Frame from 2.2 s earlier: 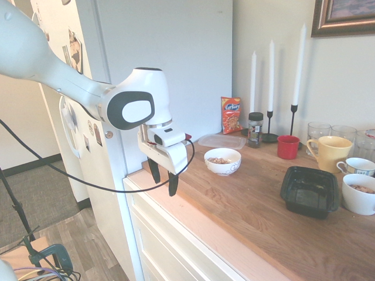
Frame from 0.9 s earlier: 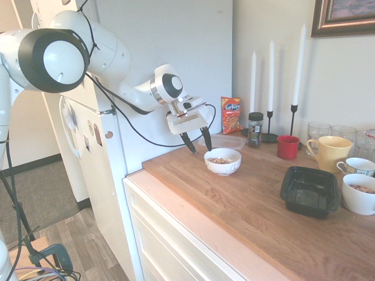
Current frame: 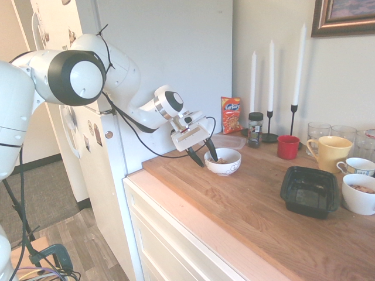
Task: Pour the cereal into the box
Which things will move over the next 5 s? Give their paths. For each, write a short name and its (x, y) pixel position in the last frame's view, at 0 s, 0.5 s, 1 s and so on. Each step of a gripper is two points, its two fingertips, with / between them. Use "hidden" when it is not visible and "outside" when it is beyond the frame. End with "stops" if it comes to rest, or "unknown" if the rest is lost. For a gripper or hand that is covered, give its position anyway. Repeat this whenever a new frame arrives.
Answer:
white patterned bowl: (223, 162) (222, 162) (222, 163) (226, 165) (233, 153) (254, 139) (275, 141) (290, 150) (295, 154) (298, 153) (299, 152)
ring-shaped cereal: (220, 163) (220, 162) (220, 163) (225, 165) (232, 153) (254, 142) (275, 146) (289, 155) (298, 169) (303, 182) (306, 189)
robot gripper: (203, 166)/(217, 161) (205, 168)/(214, 163) (207, 168)/(213, 166) (211, 168)/(218, 168) (217, 155)/(224, 156) (238, 139)/(243, 141) (258, 135)/(264, 138) (274, 138)/(280, 142) (281, 137)/(290, 142) (286, 136)/(296, 142) (289, 135)/(300, 142)

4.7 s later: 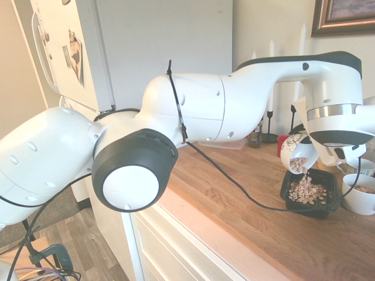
white patterned bowl: (299, 153) (299, 151) (300, 151) (304, 150) (285, 136) (260, 135) (238, 142) (232, 153) (229, 160) stops
robot gripper: (289, 136)/(299, 142) (290, 134)/(301, 141) (291, 133)/(304, 142) (292, 133)/(303, 140) (268, 126)/(274, 131) (242, 132)/(249, 135) (222, 143)/(229, 144) (216, 154)/(224, 155) (214, 161)/(222, 162) (213, 162)/(221, 163) (211, 158)/(218, 159)

